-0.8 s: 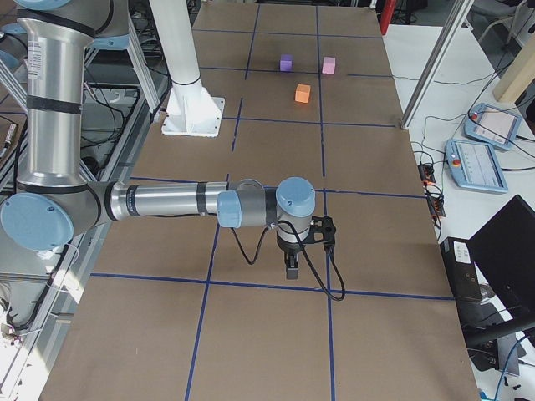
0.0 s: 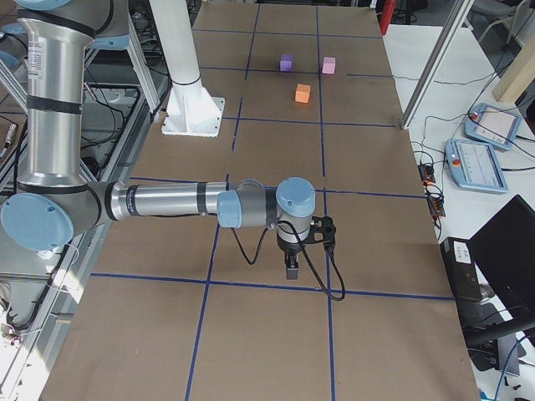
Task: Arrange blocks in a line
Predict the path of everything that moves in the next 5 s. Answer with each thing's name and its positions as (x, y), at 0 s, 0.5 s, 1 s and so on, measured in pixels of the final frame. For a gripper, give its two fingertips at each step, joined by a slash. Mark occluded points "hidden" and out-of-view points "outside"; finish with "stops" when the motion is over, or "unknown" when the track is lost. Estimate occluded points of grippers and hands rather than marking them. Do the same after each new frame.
orange block: (303, 94) (303, 94) (303, 94) (303, 94) (303, 94) (303, 94) (304, 81) (306, 67) stops
right gripper: outside (320, 13)/(321, 10) (318, 37)/(322, 32) (313, 67)/(318, 60) (308, 89)/(312, 81) (302, 97)/(304, 89) (303, 85)/(305, 78) (303, 71)/(308, 64) (301, 67)/(305, 61) (302, 67)/(305, 60) (309, 54)/(311, 49)

